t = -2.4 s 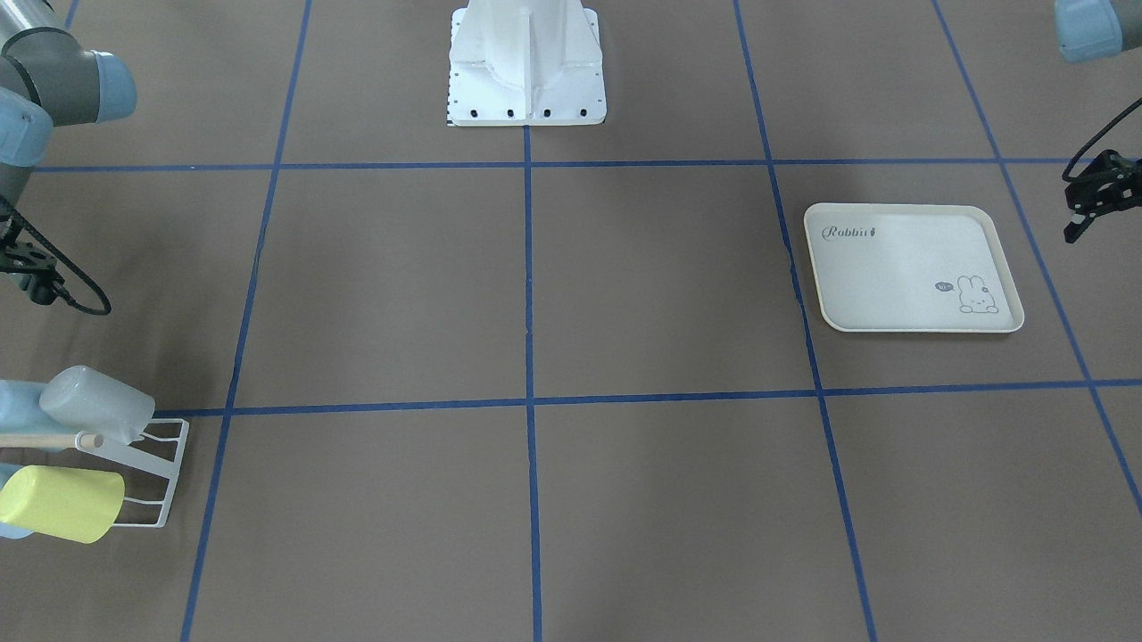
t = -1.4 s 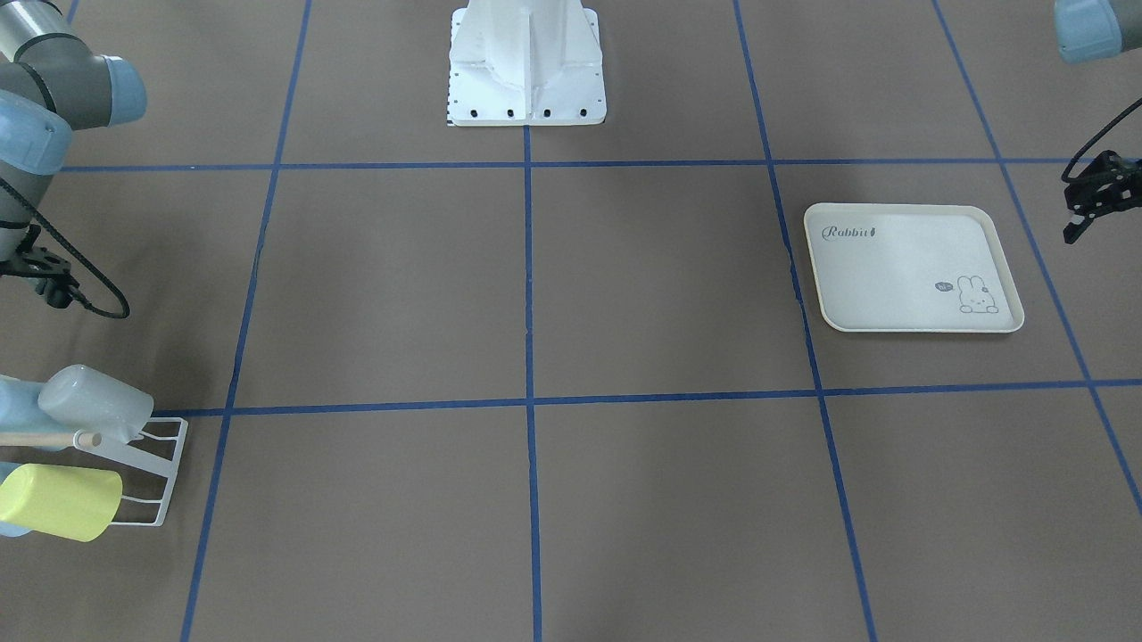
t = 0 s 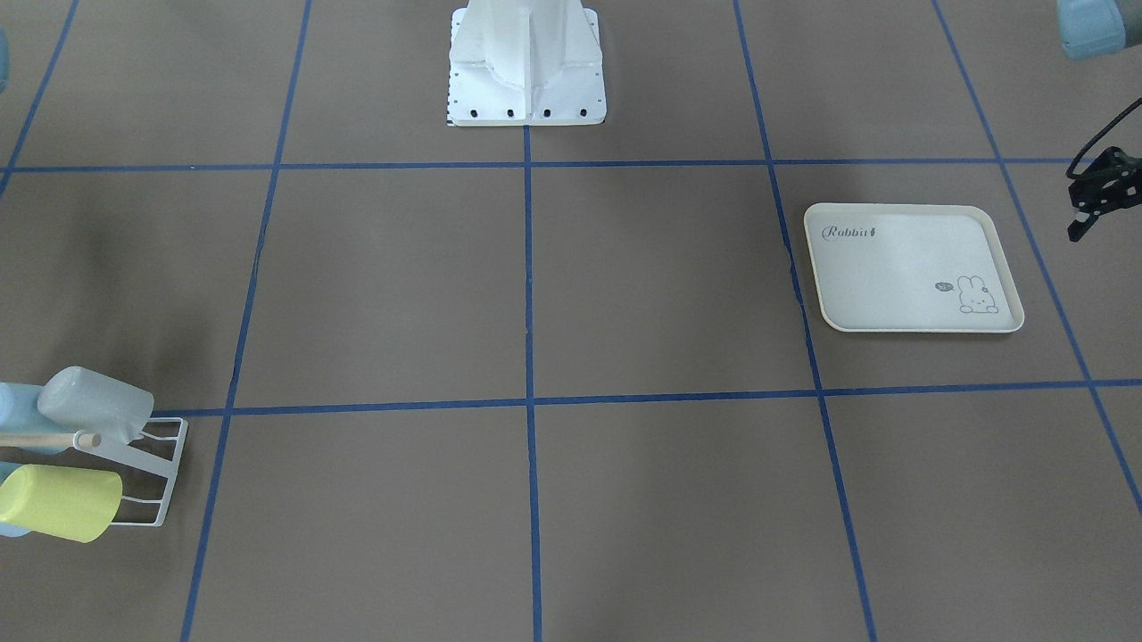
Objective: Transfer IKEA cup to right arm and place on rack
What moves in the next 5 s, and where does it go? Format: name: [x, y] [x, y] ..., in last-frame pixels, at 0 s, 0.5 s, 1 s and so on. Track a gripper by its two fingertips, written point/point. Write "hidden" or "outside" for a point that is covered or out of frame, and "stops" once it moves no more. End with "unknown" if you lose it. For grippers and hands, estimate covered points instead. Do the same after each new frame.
robot's left gripper: outside/[1075, 238] outside/[1078, 239] outside/[1103, 238] outside outside outside outside outside stops

